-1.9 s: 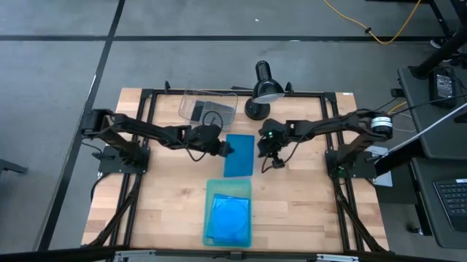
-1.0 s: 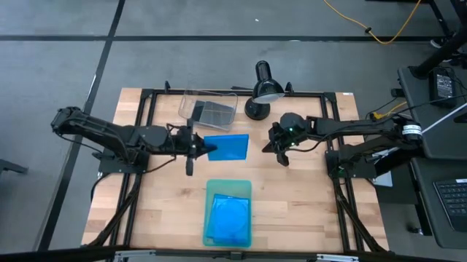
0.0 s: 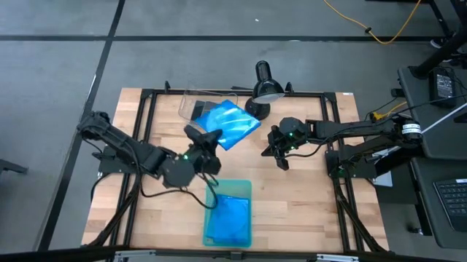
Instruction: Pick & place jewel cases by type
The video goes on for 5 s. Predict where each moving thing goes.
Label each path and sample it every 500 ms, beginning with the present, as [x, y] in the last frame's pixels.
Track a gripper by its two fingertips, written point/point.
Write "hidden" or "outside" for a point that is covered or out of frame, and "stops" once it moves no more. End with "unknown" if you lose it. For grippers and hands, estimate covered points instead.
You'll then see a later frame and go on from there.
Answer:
blue jewel case: [228, 124] [233, 126] [241, 129] [243, 142] [243, 140] [244, 133] [238, 126] [228, 121] [232, 125] [244, 148] [248, 157]
robot's left gripper: [222, 130]/[222, 131] [225, 130]/[226, 131] [228, 131]/[228, 133] [231, 140]/[231, 141] [231, 138]/[231, 140] [232, 129]/[232, 130] [231, 133]/[231, 134] [220, 124]/[221, 126] [225, 129]/[226, 130] [234, 144]/[234, 146] [239, 150]/[239, 151]

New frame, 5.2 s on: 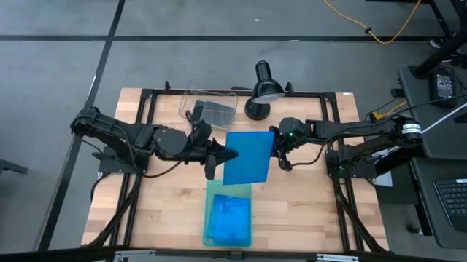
blue jewel case: [248, 158] [242, 182] [235, 206] [231, 220] stops
robot's left gripper: [237, 153]/[237, 154] [232, 179]/[233, 180] [232, 212]/[233, 213] [220, 213]/[221, 214] [227, 217]/[228, 217] [220, 212]/[226, 216] [203, 187]/[212, 194] [193, 141]/[194, 143] [193, 121]/[193, 121] [186, 126]/[186, 126] [180, 130]/[180, 130]
robot's right gripper: [262, 157]/[262, 157] [263, 159]/[263, 159] [263, 160]/[263, 160] [264, 161]/[264, 161] [264, 162]/[264, 161] [264, 162]/[264, 161] [264, 162]/[264, 162] [281, 139]/[281, 139] [298, 131]/[298, 131] [298, 129]/[298, 129] [290, 132]/[290, 131]

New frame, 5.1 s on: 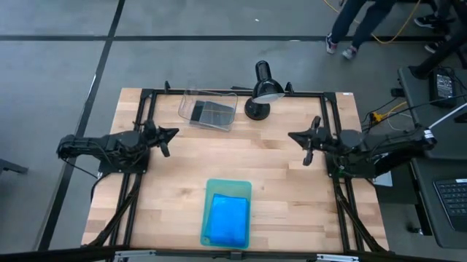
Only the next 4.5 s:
robot's right gripper: [288, 133]/[288, 133] [299, 126]/[299, 125] [296, 133]/[296, 133] [291, 143]/[291, 143] [289, 148]/[289, 148] stops

